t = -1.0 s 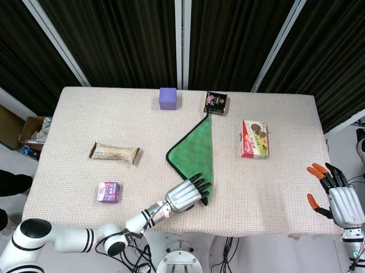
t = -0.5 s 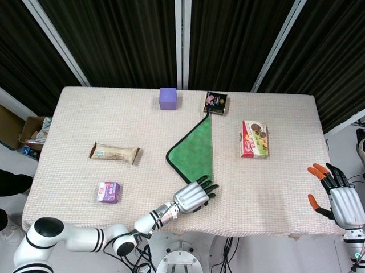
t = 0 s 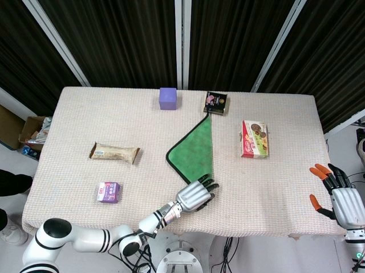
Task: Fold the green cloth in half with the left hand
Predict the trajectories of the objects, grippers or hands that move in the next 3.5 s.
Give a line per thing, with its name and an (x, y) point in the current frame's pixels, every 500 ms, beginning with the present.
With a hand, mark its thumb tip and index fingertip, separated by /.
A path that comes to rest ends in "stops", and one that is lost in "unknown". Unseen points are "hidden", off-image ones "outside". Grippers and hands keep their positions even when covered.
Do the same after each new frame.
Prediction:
green cloth with black trim: (195, 157) (197, 165) (198, 169) (199, 165) (201, 163) stops
left robot hand: (214, 196)/(218, 185) (212, 199)/(219, 190) (217, 187)/(223, 177) (229, 157)/(233, 148) (232, 141)/(236, 134) (228, 138)/(230, 128) (218, 134)/(221, 128) (199, 146)/(211, 128)

